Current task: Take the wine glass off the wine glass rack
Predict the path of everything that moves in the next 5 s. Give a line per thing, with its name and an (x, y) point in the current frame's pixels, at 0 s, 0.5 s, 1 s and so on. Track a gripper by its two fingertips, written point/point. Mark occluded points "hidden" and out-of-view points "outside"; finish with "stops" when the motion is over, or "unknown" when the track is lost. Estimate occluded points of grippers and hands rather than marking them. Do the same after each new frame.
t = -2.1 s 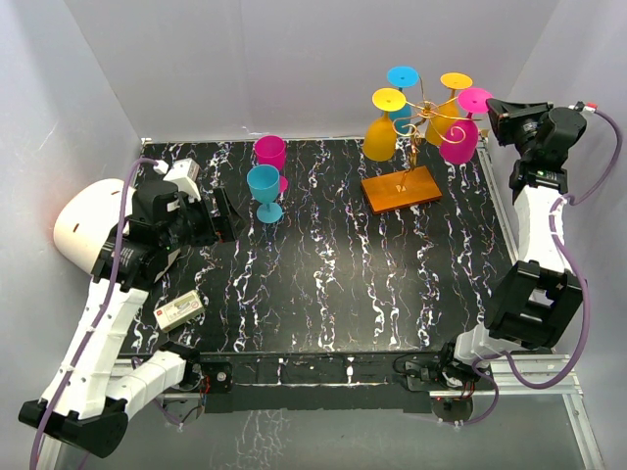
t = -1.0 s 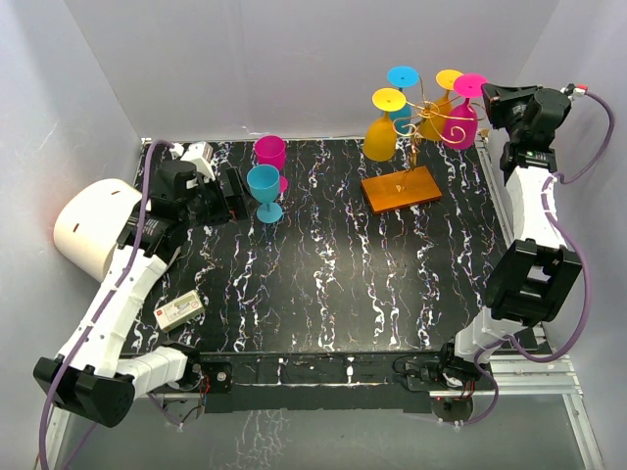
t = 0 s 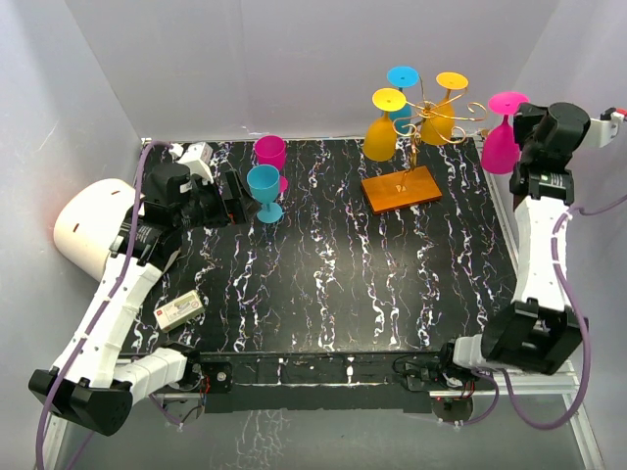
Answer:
pink wine glass: (503, 137) (443, 189) (380, 240) (299, 271) (292, 257) (283, 249) (274, 245) (261, 237) (251, 225) (257, 222) (262, 221)
robot's left gripper: (227, 209)/(259, 205) (224, 219)/(257, 217) (218, 235)/(251, 231) (214, 233)/(248, 223) (233, 235)/(261, 227) (252, 247)/(264, 244) (255, 246)/(255, 246) (231, 229)/(232, 229) (229, 218)/(230, 218) (233, 213)/(234, 213) (239, 214)/(242, 214)
robot's right gripper: (526, 105)/(526, 107) (477, 151)/(479, 152) (366, 252)/(367, 251) (314, 312)/(313, 310) (309, 301)/(308, 300) (300, 292)/(299, 291) (298, 287)/(295, 284) (302, 294)/(293, 268) (331, 223)/(369, 209) (352, 214)/(388, 211) (357, 211)/(393, 208)

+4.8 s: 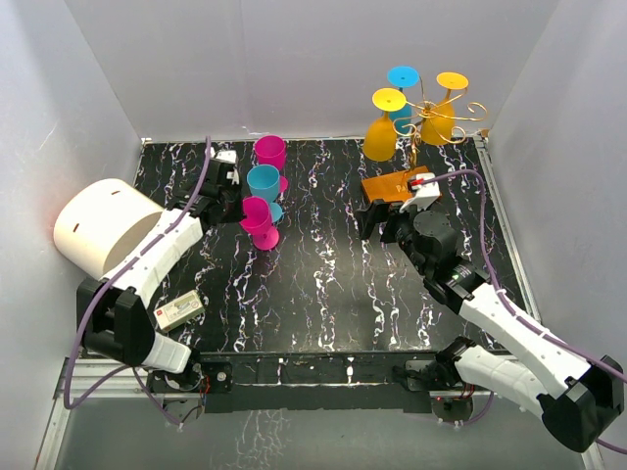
robot's left gripper: (237, 214)/(239, 214) (233, 215)/(249, 215) (212, 212)/(245, 208) (213, 228)/(246, 222) (207, 236)/(240, 230) (214, 240)/(246, 233) stops
robot's right gripper: (357, 211)/(393, 207) (357, 214)/(393, 210) (359, 203)/(394, 193) (372, 128)/(418, 131) (402, 94)/(431, 108) (421, 94)/(434, 107) (408, 97)/(418, 109) (405, 96)/(412, 104) (399, 98)/(405, 106) (398, 94)/(401, 99) (397, 98)/(399, 101)

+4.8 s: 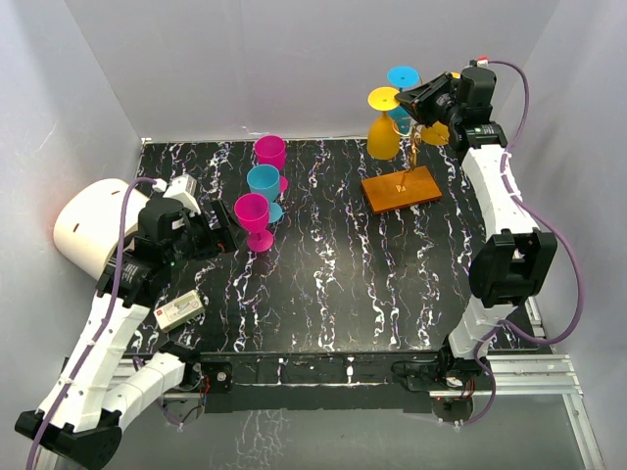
yellow wine glass: (383, 127) (386, 127) (386, 123) (382, 120) (379, 120) (386, 118) (384, 121) (357, 133) (331, 145) (319, 182) (324, 224)
robot's right gripper: (398, 95)/(400, 99) (404, 97)/(405, 99) (407, 90)/(407, 92) (403, 88)/(403, 90) (394, 91)/(394, 92) (404, 88)/(404, 90) (421, 86)/(421, 88) (407, 96)/(407, 98) (359, 109)/(360, 109) (325, 217)/(325, 214) (341, 291)/(340, 290)

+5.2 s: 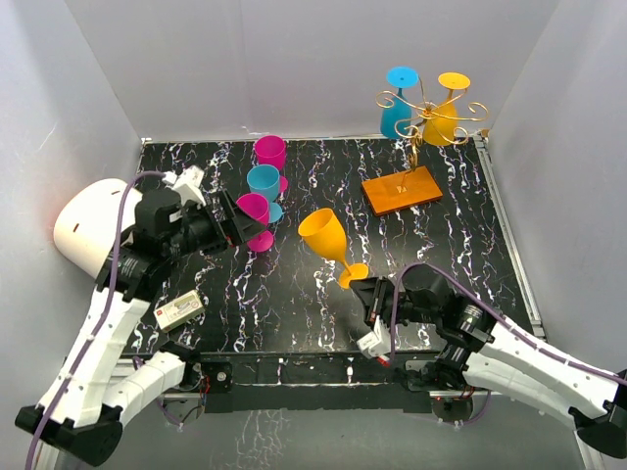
yellow wine glass: (329, 242) (318, 251) (313, 253) (298, 240) (274, 220) (251, 207) (235, 254) (240, 273) (246, 259) stops
robot's left gripper: (238, 235)/(264, 226) (267, 235)/(287, 224) (284, 244)/(297, 238) (290, 242)/(291, 242) (275, 213)/(276, 213) (224, 202)/(225, 202) (208, 251)/(209, 251) (216, 267)/(217, 267) (224, 255)/(225, 255) (222, 254)/(231, 253) (202, 243)/(234, 239)
robot's right gripper: (350, 287)/(349, 286) (346, 290)/(345, 289) (345, 287)/(344, 287) (340, 284)/(337, 283) (344, 288)/(328, 272) (334, 278)/(331, 242) (331, 204)/(372, 186) (343, 184)/(383, 176) (344, 185)/(384, 176) (344, 180)/(384, 171) (367, 153)/(412, 147)

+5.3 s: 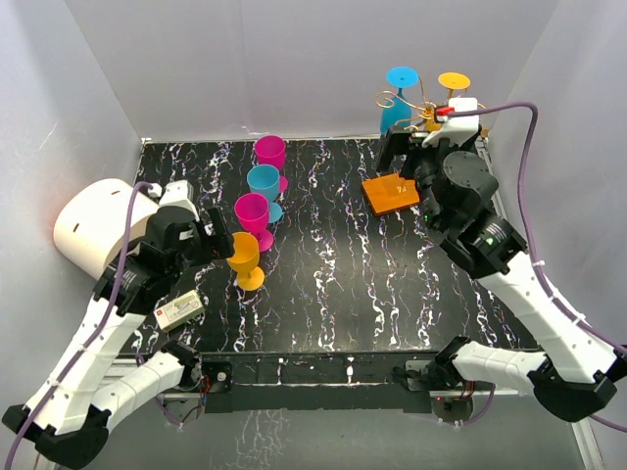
robot's right gripper: (384, 133)/(434, 132) (408, 81)/(453, 92) (438, 66)/(453, 79) (426, 72)/(434, 81) (418, 79)/(425, 87) (416, 76)/(421, 84) (414, 75)/(418, 81) (414, 74)/(416, 78) (414, 73)/(414, 75) (416, 70)/(417, 72) (426, 71)/(426, 72)

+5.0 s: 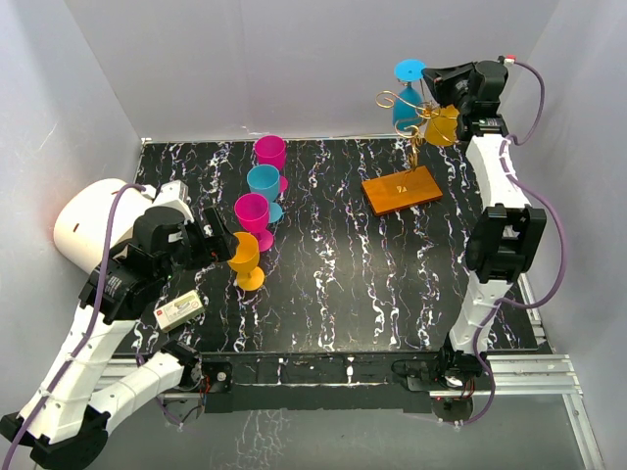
blue wine glass: (408, 100) (412, 104) (407, 98) (390, 108) (362, 123) (335, 139) (330, 215) (338, 241) stops
robot's left gripper: (201, 247)/(236, 239) (200, 248)/(234, 240) (199, 248)/(233, 240) (198, 250)/(232, 241) (196, 252)/(229, 243) (199, 252)/(232, 243) (214, 233)/(248, 227) (251, 222)/(278, 217) (286, 225)/(307, 216) (309, 239)/(324, 233) (318, 238)/(319, 238)
robot's right gripper: (426, 71)/(426, 72) (431, 75)/(432, 77) (432, 71)/(432, 73) (405, 76)/(405, 78) (363, 58)/(364, 59) (345, 144)/(345, 141) (338, 272)/(338, 270) (359, 284)/(358, 282) (365, 284)/(364, 283) stops

